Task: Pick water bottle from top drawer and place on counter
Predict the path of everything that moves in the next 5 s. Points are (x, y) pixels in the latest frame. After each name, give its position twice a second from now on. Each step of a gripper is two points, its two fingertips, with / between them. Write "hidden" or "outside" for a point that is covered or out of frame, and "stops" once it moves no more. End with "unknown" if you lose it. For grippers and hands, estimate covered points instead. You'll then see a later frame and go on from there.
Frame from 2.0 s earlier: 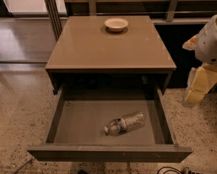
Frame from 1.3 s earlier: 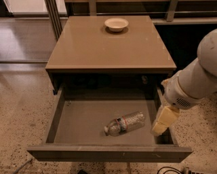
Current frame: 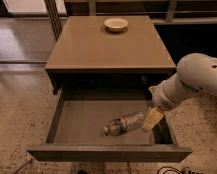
clear plastic water bottle: (125, 124) (125, 124) (125, 124) (125, 124) (125, 124) (125, 124) (125, 124) (122, 118) (118, 120) (118, 122) (117, 123)
grey cabinet drawer: (109, 122) (109, 122) (109, 122) (109, 122) (109, 122) (109, 122) (109, 122) (109, 122) (109, 123) (109, 126) (109, 127)
robot gripper with yellow fingers: (143, 131)/(149, 89) (140, 133)/(146, 94) (136, 132)/(141, 94) (132, 130)/(135, 93) (136, 133)/(136, 97) (142, 138)/(138, 101) (138, 140)/(133, 104) (133, 140)/(130, 108) (129, 135)/(129, 110) (129, 131)/(129, 112) (128, 130)/(129, 112)

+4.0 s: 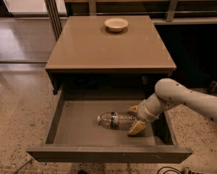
clear plastic water bottle: (118, 120) (118, 122) (117, 123) (117, 123) (117, 114) (116, 101) (116, 87) (112, 75) (108, 64) (105, 56) (105, 55)
grey cabinet drawer: (109, 123) (109, 126) stops
robot gripper with yellow fingers: (129, 135)/(129, 110) (129, 131)/(129, 112) (128, 130)/(129, 112) (128, 130)/(129, 112) (129, 121)/(129, 104) (130, 108)/(128, 91) (131, 95)/(128, 79) (127, 82)/(124, 65) (123, 71)/(119, 54) (119, 63)/(117, 47) (118, 61)/(117, 46)

